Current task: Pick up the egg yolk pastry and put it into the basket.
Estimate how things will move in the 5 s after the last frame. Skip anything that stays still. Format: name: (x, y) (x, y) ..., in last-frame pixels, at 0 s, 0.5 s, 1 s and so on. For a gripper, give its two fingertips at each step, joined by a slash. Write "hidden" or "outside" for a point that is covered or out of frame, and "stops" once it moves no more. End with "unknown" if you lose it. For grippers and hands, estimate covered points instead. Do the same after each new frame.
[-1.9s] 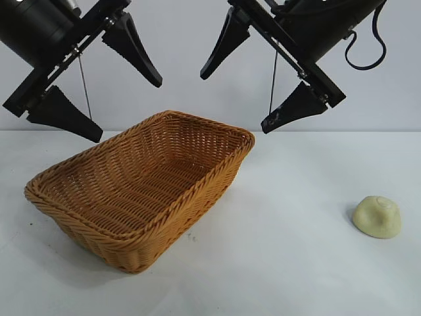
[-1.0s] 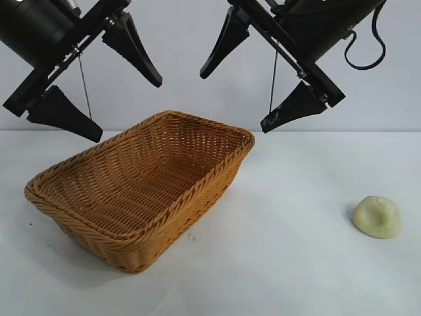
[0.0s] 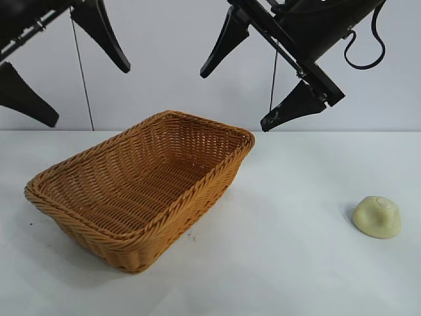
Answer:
brown wicker basket: (140, 190) (140, 190) (140, 190) (140, 190) (140, 190) (144, 191) (153, 183) (158, 178) (163, 172) (172, 183) (190, 195)
robot's left gripper: (73, 115)/(121, 80) (4, 137)/(72, 102) (14, 195)/(74, 154) (38, 224)/(90, 184) (57, 260)/(102, 222) (76, 246)/(84, 240) (70, 213)/(78, 208) (59, 180)/(67, 175) (71, 170)/(78, 167) (89, 182)/(95, 180) (106, 199)/(112, 197)

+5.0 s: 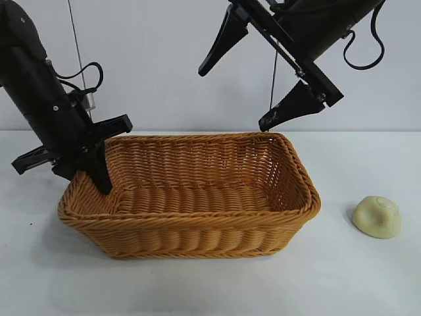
robot's left gripper: (105, 198)/(112, 196) (104, 202)/(118, 198) (91, 183)/(130, 170) (40, 146)/(82, 138) outside/(8, 147) outside outside stops
robot's right gripper: (214, 91)/(252, 126) (214, 91)/(252, 126) (214, 91)/(252, 126) (214, 91)/(252, 126) (214, 91)/(252, 126) (214, 91)/(252, 126) (214, 92)/(252, 126) (214, 92)/(252, 126) (220, 93)/(258, 124) (288, 89)/(334, 99) (369, 101)/(417, 111)

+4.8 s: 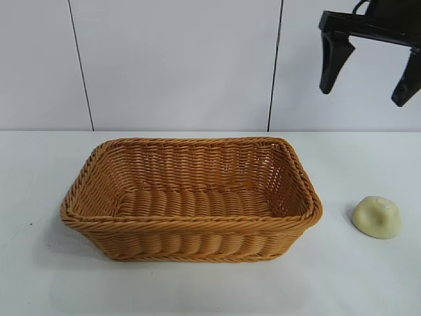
pale yellow egg yolk pastry: (377, 217) (377, 217) (377, 217) (377, 217) (379, 210) (389, 165) (387, 101) (324, 85) (220, 109) (187, 169) (189, 203)
robot's right gripper: (338, 101)/(385, 109) (381, 127)/outside (379, 193)/outside (365, 221)/(412, 232) (372, 231)/(394, 237) (386, 181)/(393, 182) (396, 102)/(402, 104) (321, 99)/(327, 100) (204, 102)/(211, 104) (181, 186)/(187, 186) (168, 195)/(200, 198)

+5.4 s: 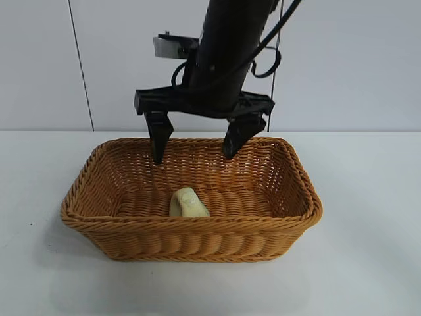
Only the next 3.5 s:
robot's right gripper: (167, 169)/(211, 169) (226, 102)/(268, 101) (327, 92)/(370, 93) (380, 91)/outside outside outside outside outside

